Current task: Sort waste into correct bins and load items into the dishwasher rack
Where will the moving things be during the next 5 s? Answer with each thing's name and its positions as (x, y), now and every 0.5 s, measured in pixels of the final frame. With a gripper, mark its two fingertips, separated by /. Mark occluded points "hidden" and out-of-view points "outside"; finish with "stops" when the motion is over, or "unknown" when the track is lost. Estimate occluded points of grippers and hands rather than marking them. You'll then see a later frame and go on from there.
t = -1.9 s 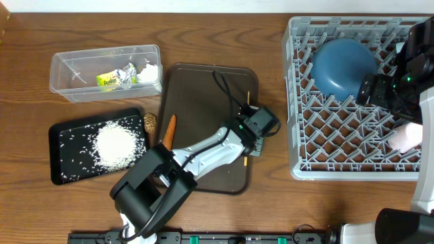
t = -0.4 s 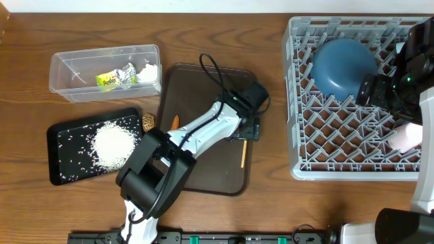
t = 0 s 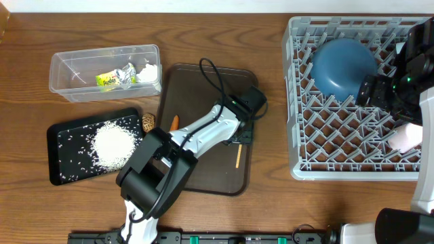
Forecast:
wooden chopstick: (243, 131) (242, 131) (259, 114) (279, 94) (295, 105) (306, 117) hidden hidden hidden hidden hidden
orange carrot: (172, 137) (172, 137) (172, 137) (172, 137) (172, 137) (172, 137) (172, 137) (172, 137) (171, 137) (161, 135) (123, 129)
robot's left gripper: (226, 137)/(245, 139) (241, 143)/(246, 144) (242, 142)/(243, 142) (277, 110)/(278, 111) (311, 117)/(312, 117) (303, 125)/(314, 127) (210, 109)/(224, 112) (161, 127)/(176, 126) (167, 143)/(179, 143) (157, 136)/(165, 135) (103, 130)/(113, 124)

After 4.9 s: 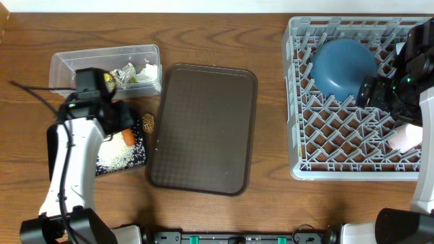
orange carrot: (123, 125) (123, 140) (128, 139) (128, 139) (128, 139) (126, 140) (123, 141) (121, 142) stops
brown dried mushroom: (149, 123) (147, 123) (147, 123) (147, 123) (147, 124) (146, 128) (145, 134) (145, 140) (146, 146) (140, 146) (132, 143)
robot's left gripper: (112, 125)/(122, 120) (108, 144)/(118, 137) (122, 155)/(129, 149) (148, 125)/(155, 122) (145, 114)/(151, 112) (145, 119)/(151, 118) (142, 130)/(154, 128) (142, 139)/(153, 137) (145, 144)/(150, 142) (148, 140)/(149, 140) (137, 133)/(138, 132)

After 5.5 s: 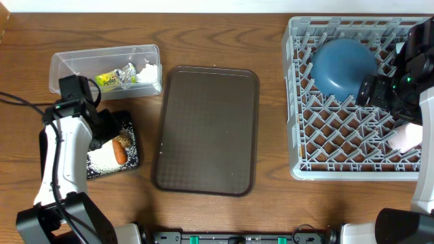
robot's left gripper: (102, 139)/(111, 134) (70, 171)/(76, 160) (48, 198)/(48, 188) (45, 205)/(44, 197) (55, 194)/(54, 186) (57, 187)/(56, 179) (60, 172)/(60, 162) (125, 140)/(153, 123) (135, 162)/(168, 158) (112, 159)/(152, 158) (106, 165)/(147, 163)
robot's right gripper: (360, 101)/(402, 114) (360, 101)/(402, 114) (360, 100)/(402, 114) (360, 100)/(402, 113) (360, 100)/(402, 113) (360, 100)/(402, 113) (357, 90)/(397, 103) (339, 92)/(375, 101) (343, 108)/(381, 116) (347, 135)/(388, 145) (348, 146)/(389, 158)

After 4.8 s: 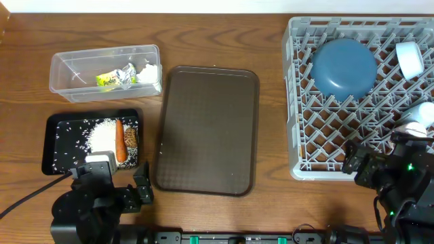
robot's left gripper: (107, 164)/(148, 163) (106, 165)/(147, 163) (106, 165)/(147, 163) (107, 165)/(147, 163) (107, 165)/(147, 163) (107, 165)/(147, 163) (107, 165)/(147, 163) (107, 165)/(147, 163) (107, 164)/(147, 161) (116, 136)/(152, 135) (120, 139)/(155, 138)
robot's right gripper: (350, 142)/(392, 153) (347, 150)/(388, 162) (345, 151)/(386, 162) (340, 143)/(381, 148) (335, 131)/(376, 133) (322, 138)/(360, 137) stops

